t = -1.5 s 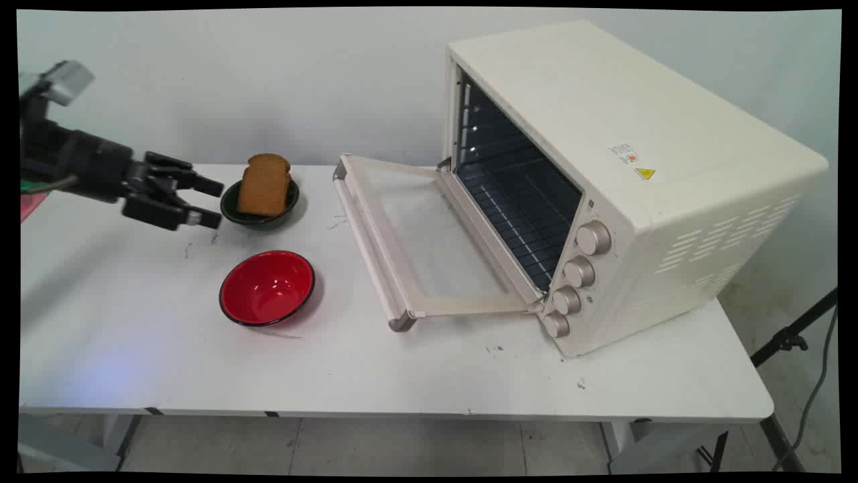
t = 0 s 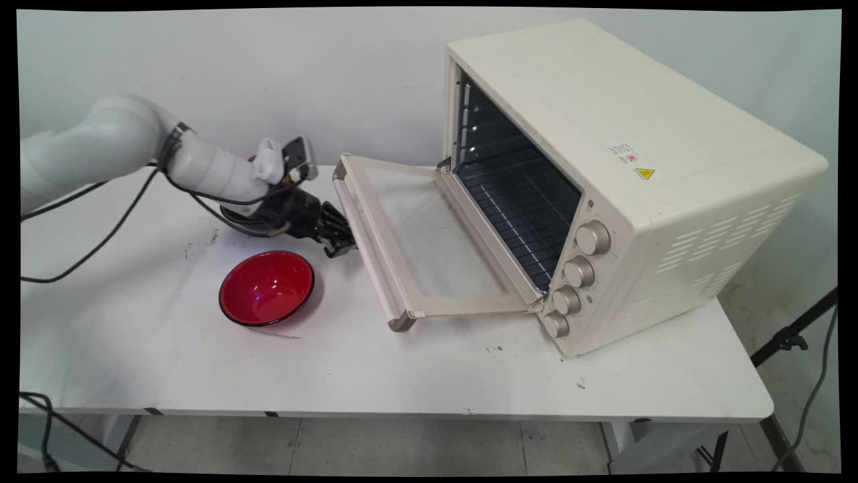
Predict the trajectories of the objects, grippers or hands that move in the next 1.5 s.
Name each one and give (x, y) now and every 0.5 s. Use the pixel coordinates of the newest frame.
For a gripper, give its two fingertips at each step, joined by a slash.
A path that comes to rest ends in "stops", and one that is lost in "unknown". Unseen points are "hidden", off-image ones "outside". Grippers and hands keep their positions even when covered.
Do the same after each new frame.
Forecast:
glass oven door: (430, 240) (435, 232) (441, 219) (446, 209)
robot gripper: (369, 250)/(365, 239) (387, 238)/(383, 229) (400, 209)/(396, 201) (410, 185)/(406, 177)

